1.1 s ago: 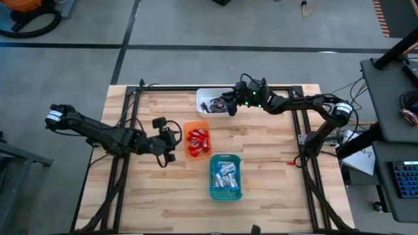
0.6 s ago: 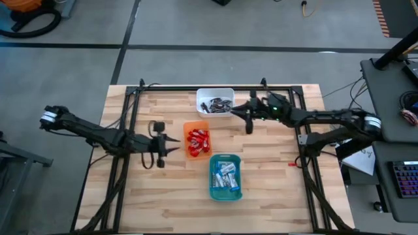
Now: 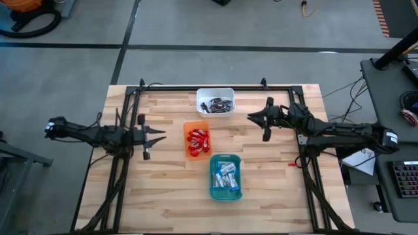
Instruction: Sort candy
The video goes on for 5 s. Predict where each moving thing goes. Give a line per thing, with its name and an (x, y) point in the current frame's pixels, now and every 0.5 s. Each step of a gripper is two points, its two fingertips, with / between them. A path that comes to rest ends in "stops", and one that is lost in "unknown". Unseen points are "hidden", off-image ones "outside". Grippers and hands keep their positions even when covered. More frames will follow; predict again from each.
robot's right gripper: (247, 117)/(247, 115) (250, 118)/(250, 116) (252, 122)/(252, 120) (257, 124)/(257, 123) (257, 124)/(257, 123) (259, 131)/(259, 130) (263, 140)/(263, 139) stops

